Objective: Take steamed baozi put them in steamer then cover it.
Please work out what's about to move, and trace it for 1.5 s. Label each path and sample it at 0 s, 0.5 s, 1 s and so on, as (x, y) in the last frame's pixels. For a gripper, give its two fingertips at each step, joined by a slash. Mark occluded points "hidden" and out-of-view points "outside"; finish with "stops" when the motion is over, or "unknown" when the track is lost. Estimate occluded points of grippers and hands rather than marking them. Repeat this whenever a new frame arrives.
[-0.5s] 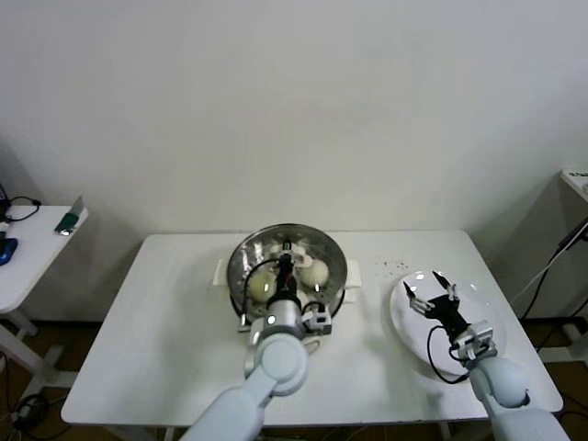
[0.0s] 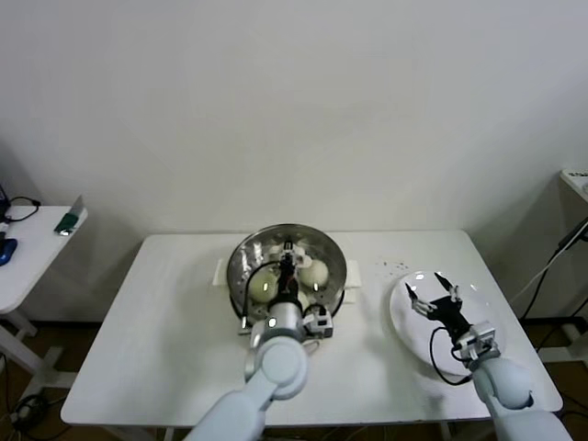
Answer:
robot's left gripper: (287, 240)/(287, 244) (285, 236)/(288, 256) (254, 238)/(265, 265) (192, 242)/(223, 265)
robot's right gripper: (437, 273)/(407, 282) (443, 274)/(413, 281) (448, 273)/(417, 280) (449, 273)/(418, 280)

